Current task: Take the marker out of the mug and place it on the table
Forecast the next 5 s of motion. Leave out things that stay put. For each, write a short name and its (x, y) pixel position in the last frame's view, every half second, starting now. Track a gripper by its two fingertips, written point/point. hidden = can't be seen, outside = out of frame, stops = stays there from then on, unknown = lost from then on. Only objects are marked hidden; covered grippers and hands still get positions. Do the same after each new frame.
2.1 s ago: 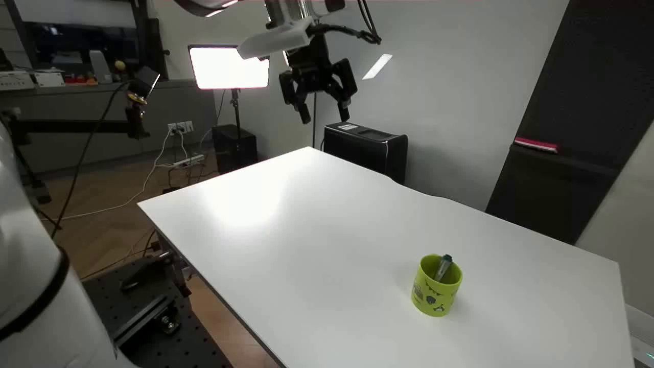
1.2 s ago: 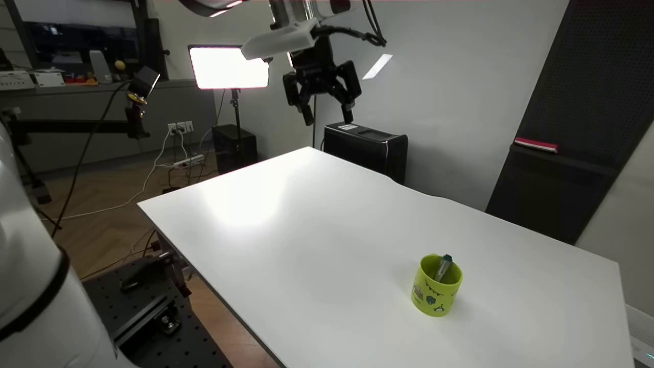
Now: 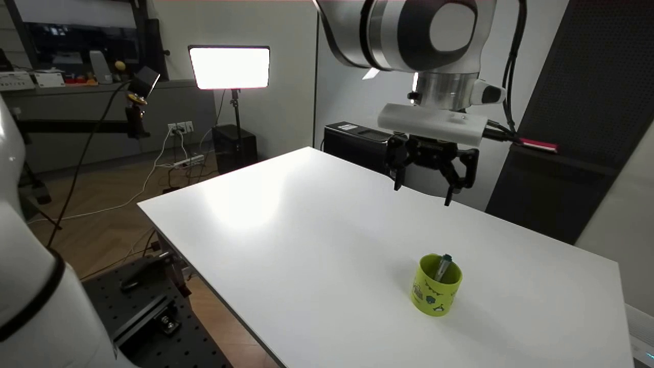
gripper: (447, 203)/(401, 189) (471, 224)/(426, 205) (488, 238)/(442, 215) (477, 241)/(436, 219) (478, 241)/(437, 218) (477, 247)/(435, 225) (471, 261)/(431, 237) (466, 267)/(427, 244) (470, 275)/(431, 252) (475, 272)/(435, 250) (474, 271)/(434, 249)

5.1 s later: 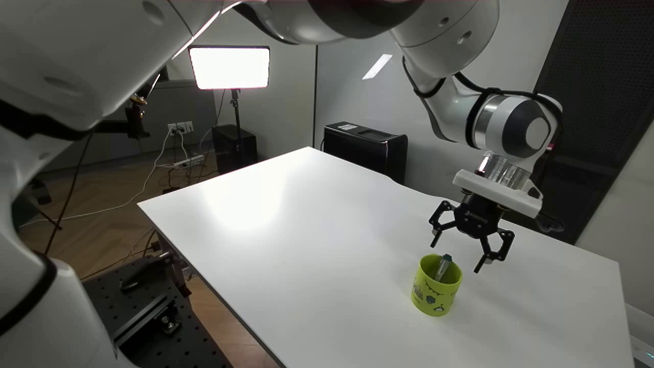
green-capped marker: (439, 278) (439, 278) (439, 278) (440, 279) (447, 285) (447, 280) (448, 256) (449, 229) (439, 203) (407, 206) (383, 207)
gripper: (474, 271)/(434, 249) (475, 273)/(435, 250) (474, 275)/(434, 251) (466, 276)/(443, 262) (465, 277)/(454, 271) (466, 272)/(455, 266) (463, 250)/(453, 245) (466, 215)/(456, 211) (457, 186)/(447, 183) (414, 195)/(406, 193) (389, 196)/(381, 195)

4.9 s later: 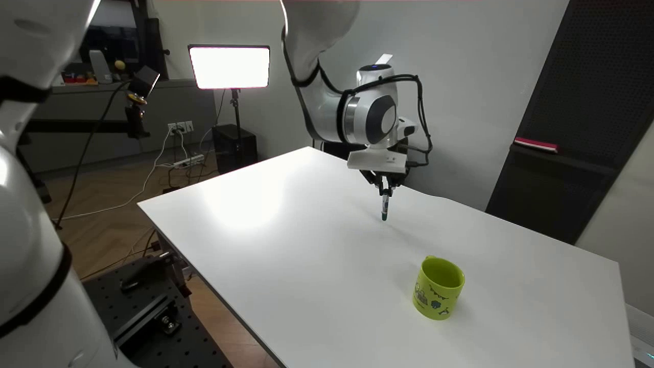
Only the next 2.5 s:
green-capped marker: (385, 205) (369, 217) (354, 229) (356, 242) (357, 251) (356, 251)
gripper: (391, 194)/(383, 193) (378, 218)/(371, 217) (353, 245)/(345, 242) (362, 251)/(347, 245) (381, 245)/(351, 233) (396, 220)/(367, 206)

